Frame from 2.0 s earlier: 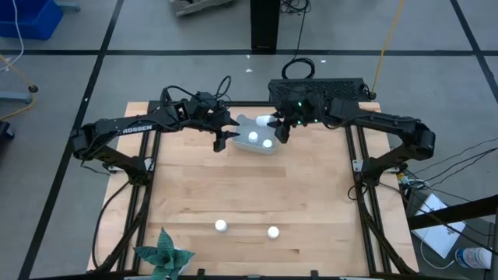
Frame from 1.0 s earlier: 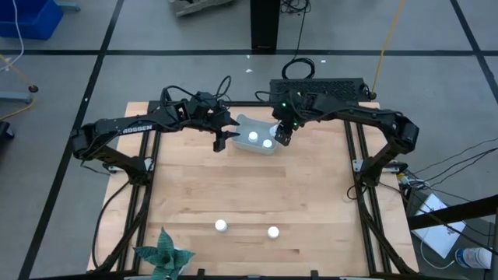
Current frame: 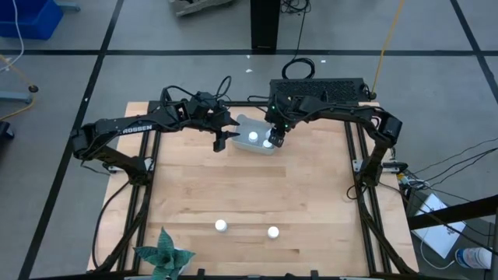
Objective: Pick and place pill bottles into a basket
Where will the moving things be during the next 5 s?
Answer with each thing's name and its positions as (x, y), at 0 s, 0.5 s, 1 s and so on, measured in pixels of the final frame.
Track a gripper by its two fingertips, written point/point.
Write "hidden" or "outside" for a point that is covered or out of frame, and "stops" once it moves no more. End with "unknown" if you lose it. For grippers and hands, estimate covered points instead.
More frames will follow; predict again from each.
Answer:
gray plastic basket: (256, 135) (258, 135) (260, 135) (262, 135) (265, 137) stops
white pill bottle: (253, 138) (255, 137) (258, 137) (260, 137) stops
white pill bottle: (272, 134) hidden hidden hidden hidden hidden hidden hidden hidden hidden (284, 142)
robot's right gripper: (271, 135)/(274, 130) (275, 137)/(277, 132) (277, 138)/(280, 133) (280, 140)/(282, 135) (282, 145)/(285, 140) (281, 145)/(284, 140) (278, 144)/(280, 139) (276, 146)/(279, 140) (282, 143)/(286, 138) (283, 145)/(287, 138) (277, 138)/(282, 131)

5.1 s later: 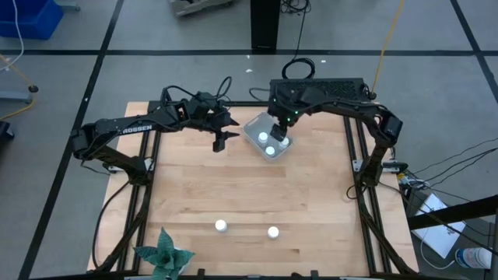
robot's left gripper: (239, 125)/(239, 134) (237, 130)/(236, 139) (219, 182)/(215, 191) (218, 199)/(215, 209) (221, 212)/(216, 223) (221, 218)/(215, 233) (224, 217)/(218, 231) (224, 218)/(217, 232) (226, 218)/(219, 232) (224, 220)/(217, 233) (225, 217)/(221, 225)
robot's right gripper: (275, 133)/(279, 126) (252, 148)/(253, 138) (267, 157)/(269, 144) (271, 157)/(273, 145) (276, 161)/(277, 148) (277, 166)/(277, 153) stops

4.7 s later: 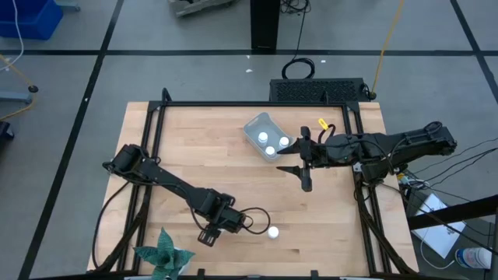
white pill bottle: (283, 142) (283, 142) (283, 142) (283, 142) (283, 142) (283, 142) (283, 142) (283, 142) (282, 140) (279, 137) (276, 135)
white pill bottle: (221, 226) hidden (246, 146) (251, 134) (255, 122) (257, 118) (256, 122) (253, 129) (251, 133) (248, 138) hidden
robot's left gripper: (224, 219)/(218, 231) (232, 202)/(228, 210) (244, 142)/(243, 152) (251, 105)/(251, 114) (252, 114)/(252, 121) (257, 112)/(257, 119) (256, 116)/(256, 122) (253, 123)/(252, 130) (247, 128)/(246, 135) (247, 135)/(246, 141) (243, 138)/(242, 144)

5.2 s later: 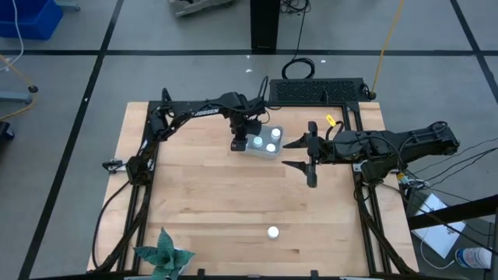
robot's left gripper: (243, 140)/(242, 146) (248, 135)/(246, 148) (258, 117)/(257, 134) (252, 113)/(251, 133) (246, 114)/(245, 132) (245, 114)/(244, 132) (242, 115)/(242, 134) (240, 118)/(240, 137) (238, 126)/(237, 144) (235, 126)/(234, 144) (234, 126)/(233, 144)
robot's right gripper: (282, 161)/(283, 148) (282, 161)/(283, 148) (282, 167)/(283, 154) (283, 198)/(284, 186) (282, 214)/(284, 203) (279, 229)/(281, 216) (275, 238)/(278, 226) (276, 233)/(278, 221) (269, 227)/(271, 214) (277, 233)/(278, 221) (274, 240)/(275, 228)

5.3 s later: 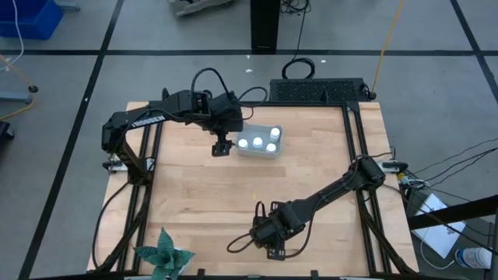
white pill bottle: hidden hidden hidden hidden hidden hidden (264, 230) (271, 196) (281, 163) (287, 148) (290, 145)
robot's left gripper: (234, 126)/(233, 144) (234, 126)/(233, 144) (234, 125)/(233, 143) (232, 123)/(232, 141) (231, 123)/(231, 141) (231, 123)/(231, 141) (232, 123)/(232, 141) (231, 123)/(231, 141) (241, 126)/(240, 145) (265, 132)/(262, 150) (275, 130)/(272, 148)
robot's right gripper: (273, 241)/(274, 228) (274, 241)/(275, 228) (274, 241)/(275, 228) (267, 237)/(267, 224) (268, 235)/(268, 223) (270, 243)/(270, 232) (269, 244)/(269, 237) (264, 216)/(264, 208) (291, 164)/(293, 156) (290, 154)/(292, 146) (298, 153)/(300, 145)

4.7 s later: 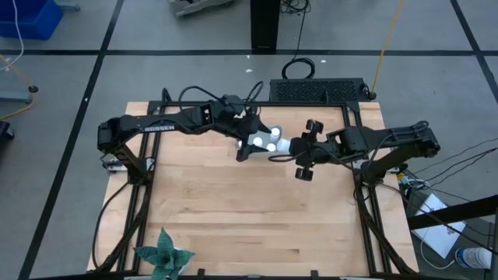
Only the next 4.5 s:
white pill bottle: (287, 146) (293, 145) (282, 141) (273, 138) (272, 138) (270, 138) (270, 138) (268, 134) (265, 128) (259, 121)
robot's left gripper: (271, 132)/(268, 150) (277, 131)/(273, 150) (276, 133)/(271, 151) (276, 132)/(272, 150) (279, 133)/(275, 151) (280, 135)/(276, 153) (279, 142)/(276, 152) (277, 136)/(274, 146) (277, 136)/(272, 146) (258, 115)/(254, 126)
robot's right gripper: (292, 152)/(294, 144) (299, 155)/(301, 147) (287, 149)/(288, 141) (285, 150)/(286, 141) (286, 151)/(287, 143) (286, 151)/(286, 143) (286, 150)/(287, 142) (291, 132)/(295, 120) (308, 108)/(314, 100) (305, 109)/(310, 102)

